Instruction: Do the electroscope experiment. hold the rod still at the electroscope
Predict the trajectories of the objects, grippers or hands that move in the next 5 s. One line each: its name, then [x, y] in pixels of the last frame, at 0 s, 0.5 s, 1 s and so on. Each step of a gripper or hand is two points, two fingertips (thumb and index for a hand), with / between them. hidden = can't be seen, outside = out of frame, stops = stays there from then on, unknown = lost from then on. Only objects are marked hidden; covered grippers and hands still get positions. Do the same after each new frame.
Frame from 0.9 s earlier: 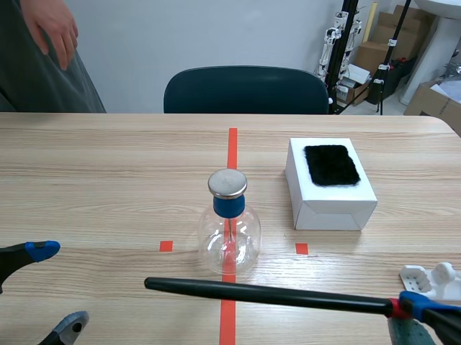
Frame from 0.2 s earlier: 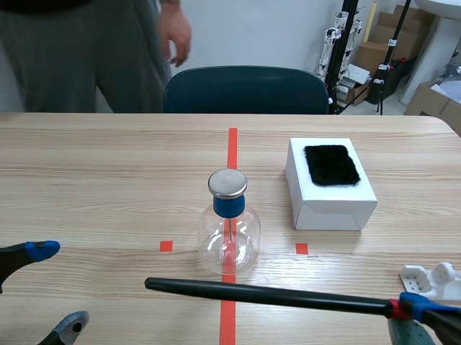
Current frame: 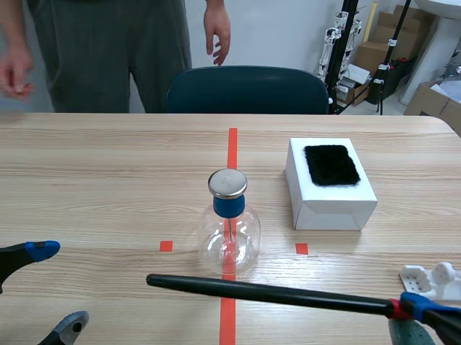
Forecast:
black rod with red tape: [325, 300] [353, 192] [371, 49] [356, 67] [339, 101] [341, 114] [341, 119] stops
hand on the left: [19, 91]/[30, 88] [110, 65]/[113, 77] [138, 86]/[143, 97] [150, 102]/[155, 112] [157, 113]/[162, 122] [194, 131]/[195, 141] [212, 144]/[212, 157] [217, 154]/[218, 171] [217, 152]/[218, 170] [153, 47]/[164, 47] [69, 68]/[61, 70]
hand on the right: [210, 54]/[219, 65] [235, 64]/[243, 66] [256, 83]/[261, 65] [256, 83]/[260, 65] [256, 83]/[261, 65] [256, 83]/[261, 65] [256, 83]/[261, 65] [256, 83]/[261, 65] [256, 83]/[261, 65] [256, 83]/[262, 65] [245, 55]/[243, 65]
robot's right gripper: [399, 330]/[405, 318] [448, 237]/[458, 227] outside [399, 76]/[403, 66] [367, 117]/[367, 109] [367, 125]/[367, 118] stops

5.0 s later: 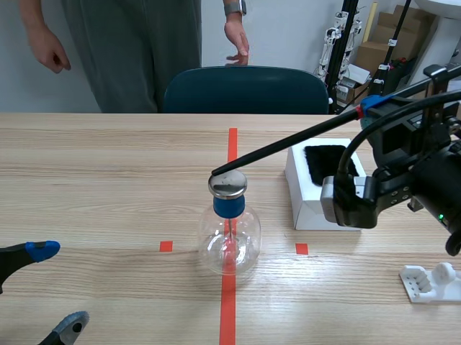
black rod with red tape: [343, 119] [343, 119] [346, 115] [346, 132] [345, 238] [347, 281] [346, 287] stops
hand on the left: [69, 68]/[61, 70] [61, 73]/[52, 75] [34, 81]/[24, 84] [24, 80]/[14, 84] outside outside outside outside outside [79, 70]/[79, 80] [66, 76]/[66, 86]
hand on the right: [245, 55]/[243, 65] [200, 50]/[205, 58] [186, 51]/[192, 60] [177, 52]/[183, 62] [164, 49]/[172, 57] [81, 47]/[96, 58] [53, 47]/[68, 58] [54, 49]/[70, 61] [128, 51]/[138, 60] [204, 38]/[209, 45] [222, 31]/[227, 40]
robot's right gripper: [368, 125]/[368, 117] [369, 125]/[369, 117] [369, 125]/[369, 117] [398, 142]/[402, 132] [427, 284]/[433, 274] [422, 313]/[428, 302] [421, 313]/[426, 302] stops

